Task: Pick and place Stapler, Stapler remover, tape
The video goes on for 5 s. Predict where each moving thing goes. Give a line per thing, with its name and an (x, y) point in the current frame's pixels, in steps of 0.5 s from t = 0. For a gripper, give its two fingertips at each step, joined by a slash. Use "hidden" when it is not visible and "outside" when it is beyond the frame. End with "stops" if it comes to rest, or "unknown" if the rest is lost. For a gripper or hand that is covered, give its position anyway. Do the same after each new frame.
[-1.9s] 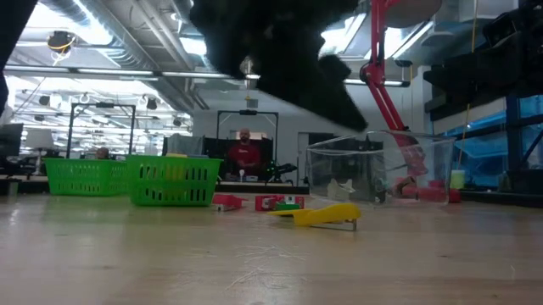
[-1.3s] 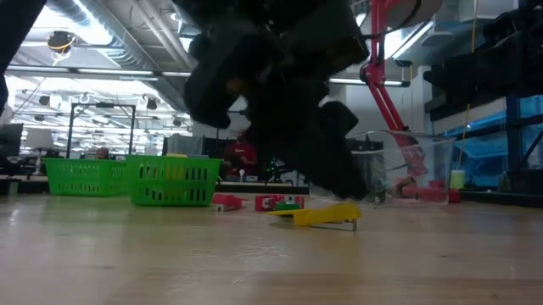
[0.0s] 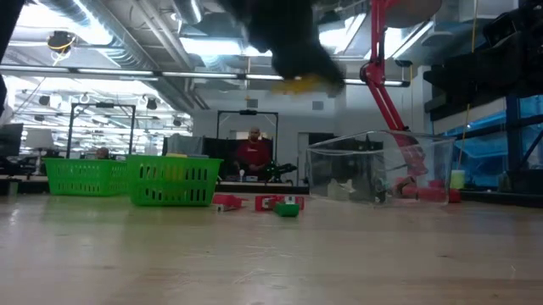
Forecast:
yellow stapler: (305, 84) (255, 75) (190, 85) (133, 97) (98, 108) hidden hidden hidden hidden hidden hidden
green plastic basket: (173, 180) (173, 180) (173, 180) (173, 180) (173, 180) (173, 180) (173, 180) (173, 180) (173, 180) (183, 180) (195, 180)
robot's left gripper: (341, 82)/(340, 78) (281, 59)/(283, 57) (199, 93)/(202, 94) (139, 111)/(142, 112) (95, 128)/(93, 129) (114, 125)/(111, 127) (186, 102)/(184, 101) (205, 75)/(193, 67) (163, 132)/(143, 125) (169, 167)/(169, 167) (221, 158)/(221, 158)

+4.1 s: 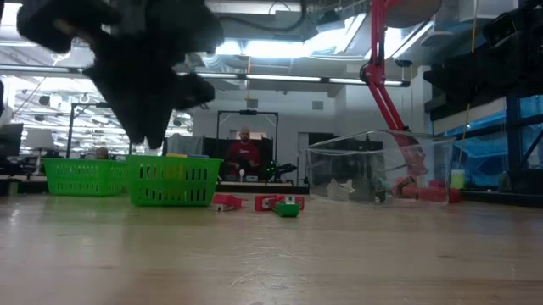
small red stapler: (227, 202) (227, 202) (227, 202) (227, 202) (227, 202) (225, 202) (221, 201) (197, 161) (158, 120) (112, 116) (89, 136)
green plastic basket: (173, 180) (185, 180) (198, 180) (205, 180) stops
robot's left gripper: (156, 147)/(142, 143) (181, 166)/(181, 166) (233, 152)/(232, 152) (247, 138)/(254, 135) (222, 148)/(246, 138) (221, 205)/(245, 203) (218, 209)/(223, 210) (207, 158)/(211, 157) (164, 120)/(168, 119) (105, 113)/(107, 114) (96, 146)/(98, 147)

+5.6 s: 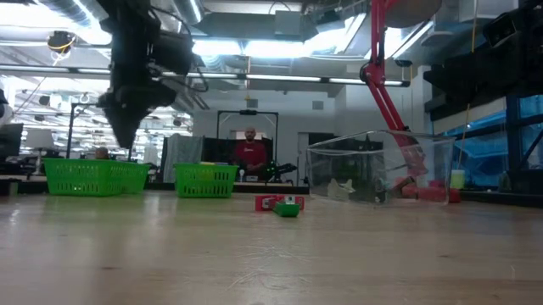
green stapler: (287, 208) (287, 208) (287, 208) (287, 208) (288, 208) (293, 209) (302, 176) (308, 124) (268, 101) (208, 118) (147, 124)
robot's left gripper: (124, 147)/(129, 148) (182, 129)/(181, 130) (275, 100)/(265, 104) (301, 117)/(277, 129) (306, 182)/(279, 194) (298, 220)/(279, 226) (302, 208)/(294, 210) (319, 117)/(315, 118) (278, 99)/(278, 99) (214, 120)/(216, 119) (141, 131)/(143, 131)

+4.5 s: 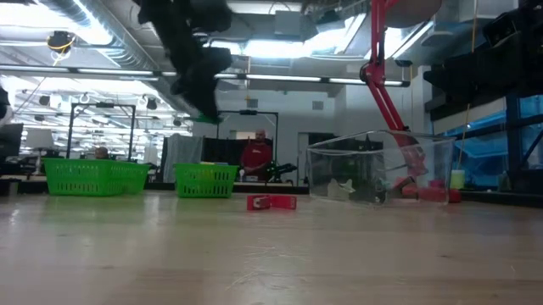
green stapler: (208, 118) (147, 124) (98, 129) hidden hidden hidden hidden hidden hidden hidden hidden
long red stapler: (271, 202) (271, 202) (271, 202) (271, 202) (271, 202) (271, 202) (271, 202) (271, 202) (271, 202) (271, 201) (263, 158)
robot's left gripper: (214, 120)/(216, 119) (141, 131)/(143, 131) (101, 136)/(105, 137) (131, 135)/(137, 135) (203, 111)/(203, 109) (251, 102)/(252, 94) (253, 168)/(265, 161) (254, 196)/(269, 191) (260, 212)/(271, 210) (261, 212)/(263, 212) (262, 160)/(265, 159)

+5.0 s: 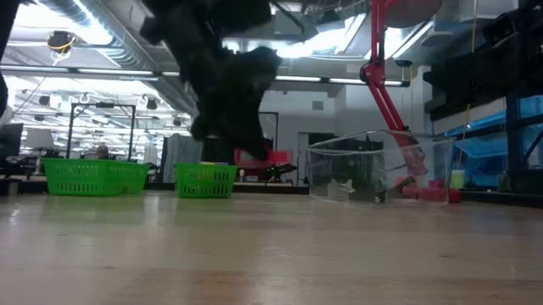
long red stapler: (263, 158) (225, 125) (182, 100) (135, 110) hidden hidden hidden hidden hidden hidden hidden
robot's left gripper: (262, 160)/(265, 159) (230, 108)/(231, 107) (180, 105)/(182, 104) (130, 115)/(132, 115) (91, 114)/(94, 114) (89, 114)/(96, 114) (152, 107)/(158, 105) (179, 101)/(176, 98) (190, 100)/(179, 95) (141, 66)/(118, 57) (121, 61)/(98, 52)

